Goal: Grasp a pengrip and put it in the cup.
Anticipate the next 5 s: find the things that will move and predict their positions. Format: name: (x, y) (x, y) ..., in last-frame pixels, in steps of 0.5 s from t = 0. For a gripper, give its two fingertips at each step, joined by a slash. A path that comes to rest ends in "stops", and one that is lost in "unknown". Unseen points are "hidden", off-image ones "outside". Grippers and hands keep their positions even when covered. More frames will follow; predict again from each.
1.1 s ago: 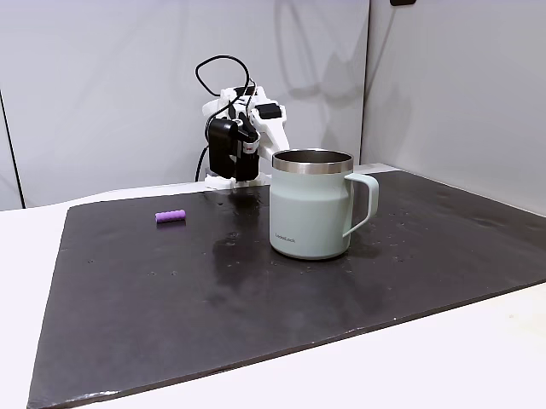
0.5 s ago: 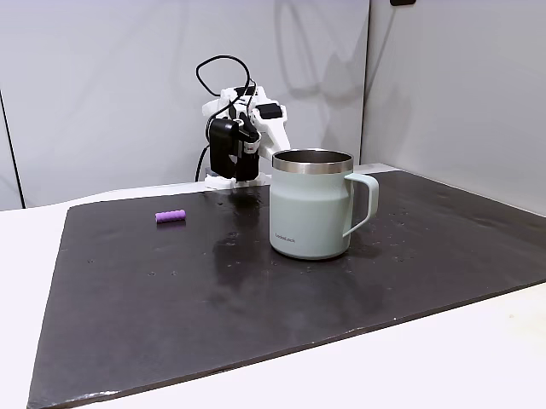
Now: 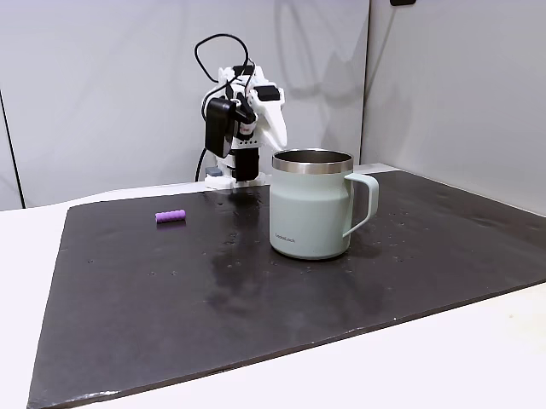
purple pen grip: (171, 216) (171, 216) (171, 216) (171, 216) (171, 216) (171, 216) (169, 214) (164, 199) (155, 146) (154, 86) (198, 75)
white robot gripper: (284, 147)/(281, 151) (242, 120)/(241, 120) (203, 135)/(204, 133) (182, 158)/(184, 155) (167, 183)/(168, 178) (174, 209)/(174, 204) (174, 217)/(174, 211) (169, 204)/(169, 199) (159, 150)/(159, 146) (158, 89)/(160, 86) (204, 78)/(204, 76)

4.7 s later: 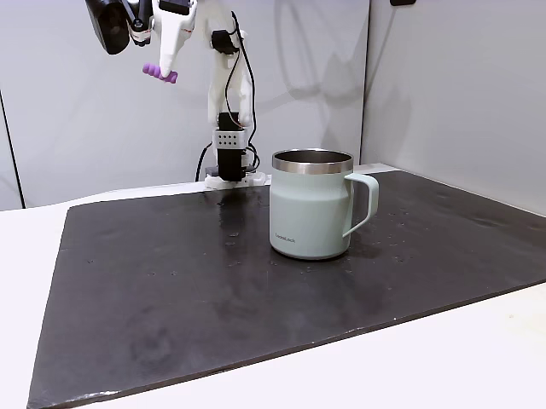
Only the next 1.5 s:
purple pen grip: (160, 73) (224, 77) (299, 81) (318, 143)
white robot gripper: (164, 76)/(165, 74) (230, 79)/(229, 78) (306, 83)/(303, 81) (348, 58)/(322, 90)

